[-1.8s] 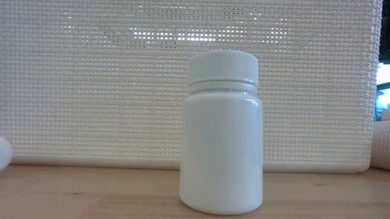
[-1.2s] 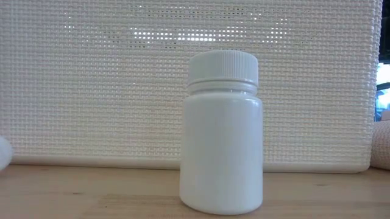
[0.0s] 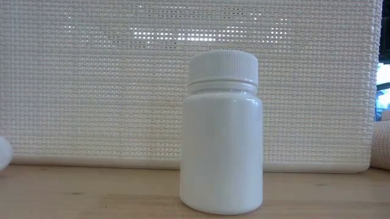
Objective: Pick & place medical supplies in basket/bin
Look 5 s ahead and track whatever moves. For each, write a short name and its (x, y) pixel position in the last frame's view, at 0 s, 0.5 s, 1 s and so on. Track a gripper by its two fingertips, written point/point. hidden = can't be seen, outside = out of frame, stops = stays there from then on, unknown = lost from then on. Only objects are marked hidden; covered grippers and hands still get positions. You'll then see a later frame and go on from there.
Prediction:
white woven plastic basket: (188, 85) (188, 85) (188, 85) (188, 85) (192, 85) (196, 85) stops

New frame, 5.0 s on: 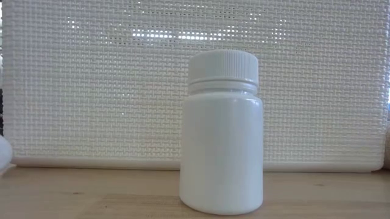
small orange bottle with dark cap: hidden hidden hidden (195, 40) (159, 82) (154, 104) (165, 106) (170, 114) (171, 120) stops
robot gripper: outside outside outside outside (135, 83)/(152, 83) (146, 85)/(163, 85) (156, 87)/(173, 87) (161, 93)/(178, 93) (161, 98)/(179, 98) (160, 91)/(179, 92) (157, 75)/(179, 77)

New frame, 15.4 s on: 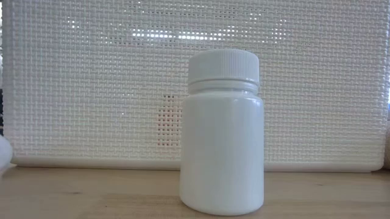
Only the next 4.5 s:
robot gripper: outside outside outside outside outside outside (179, 57)/(194, 57) (179, 73)/(195, 73) (175, 94)/(194, 94) (173, 101)/(192, 101)

